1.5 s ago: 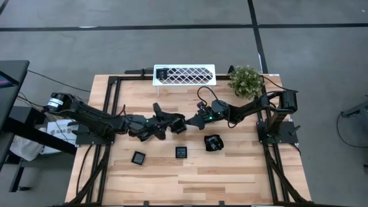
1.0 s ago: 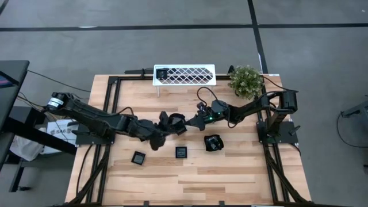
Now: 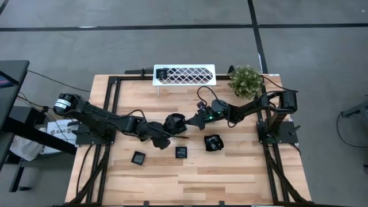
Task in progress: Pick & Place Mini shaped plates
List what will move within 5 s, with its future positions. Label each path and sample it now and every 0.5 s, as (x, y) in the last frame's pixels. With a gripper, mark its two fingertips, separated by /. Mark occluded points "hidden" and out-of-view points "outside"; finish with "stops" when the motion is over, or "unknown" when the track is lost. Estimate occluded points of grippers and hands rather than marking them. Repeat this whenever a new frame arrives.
small black square plate: (178, 123) (178, 123) (178, 123) (178, 122) (177, 121) (172, 105) (166, 86) (163, 73) stops
robot's left gripper: (179, 130)/(177, 132) (178, 129)/(177, 130) (177, 130)/(177, 130) (177, 131)/(177, 131) (177, 132)/(177, 132) (173, 120)/(173, 120) (161, 84)/(161, 84) (164, 76)/(164, 76) (162, 73)/(162, 73) (164, 74)/(164, 74) (163, 77)/(163, 77)
robot's right gripper: (184, 123)/(184, 123) (184, 123)/(184, 123) (184, 123)/(184, 123) (184, 123)/(184, 123) (184, 122)/(184, 120) (186, 108)/(186, 107) (186, 108)/(186, 105) (185, 119)/(184, 115) stops

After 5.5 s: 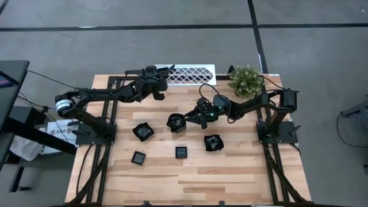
robot's left gripper: (164, 78)/(164, 78) (164, 75)/(164, 79) (154, 66)/(156, 70) (153, 116)/(154, 121) (152, 131)/(153, 136) (156, 134)/(157, 139) (161, 137)/(161, 142) (160, 137)/(159, 141) (163, 142)/(163, 146) stops
robot's right gripper: (185, 119)/(184, 116) (185, 119)/(184, 116) (185, 120)/(184, 116) (186, 123)/(185, 119) (198, 145)/(195, 138) (195, 156)/(193, 149) (188, 166)/(187, 160) (182, 163)/(181, 159) stops

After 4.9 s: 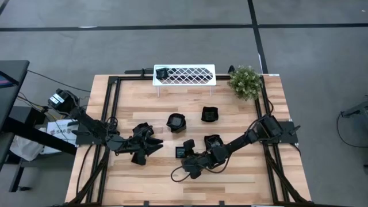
small black square plate: (181, 152) (181, 156) (180, 159) (181, 166) (185, 176) (194, 183) (197, 186) (193, 177) (190, 169) (189, 167) (188, 166)
robot's left gripper: (163, 142)/(163, 146) (163, 142)/(163, 146) (163, 142)/(163, 146) (162, 145)/(162, 150) (169, 156)/(168, 162) (174, 156)/(174, 162) (180, 161)/(180, 167) (181, 168)/(180, 175) (183, 168)/(182, 174) (184, 164)/(183, 170) (184, 163)/(183, 169)
robot's right gripper: (182, 161)/(181, 157) (182, 159)/(181, 159) (182, 160)/(182, 160) (183, 174)/(183, 174) (187, 182)/(187, 182) (199, 183)/(199, 183) (205, 188)/(205, 188) (199, 179)/(199, 179) (195, 170)/(195, 170) (193, 167)/(193, 167) (193, 167)/(193, 167)

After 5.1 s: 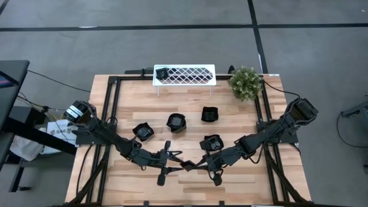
small black square plate: (188, 166) (188, 166) (188, 166) (188, 166) (187, 164) (186, 155) (169, 115) (161, 85) (163, 74) stops
robot's left gripper: (184, 163)/(183, 169) (184, 165)/(183, 169) (183, 168)/(183, 168) (184, 167)/(184, 167) (183, 168)/(183, 168) (183, 158)/(183, 158) (166, 120)/(166, 120) (161, 88)/(161, 88) (164, 77)/(164, 77) (162, 75)/(162, 75) (162, 75)/(162, 75)
robot's right gripper: (193, 167)/(193, 167) (193, 167)/(193, 167) (193, 167)/(193, 167) (193, 168)/(192, 166) (195, 165)/(194, 158) (202, 160)/(203, 154) (204, 153)/(205, 148) (200, 139)/(201, 134) (197, 130)/(199, 126) (194, 121)/(195, 116) (192, 120)/(193, 115)

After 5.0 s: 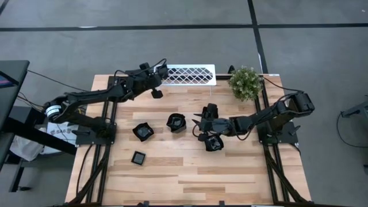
robot's left gripper: (162, 75)/(162, 75) (164, 76)/(164, 76) (164, 76)/(164, 76) (163, 78)/(163, 78) (163, 78)/(163, 78) (163, 76)/(163, 79) (160, 74)/(161, 77) (164, 77)/(166, 80) (158, 110)/(159, 114) (146, 152)/(145, 156) (141, 161)/(140, 165)

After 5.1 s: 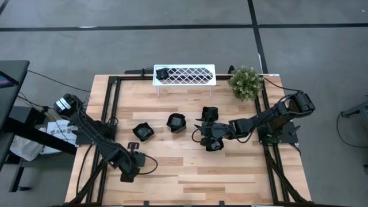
small black square plate: (138, 158) (138, 158) (138, 158) (138, 158) (138, 158) (138, 158) (140, 158) (150, 145) (157, 111) (157, 72) (159, 67)
robot's left gripper: (139, 161)/(138, 166) (139, 161)/(138, 166) (138, 162)/(137, 166) (138, 161)/(137, 165) (138, 161)/(137, 165) (138, 163)/(138, 163) (139, 164)/(139, 164) (147, 151)/(147, 151) (159, 117)/(159, 118) (154, 73)/(154, 73) (164, 74)/(164, 74)

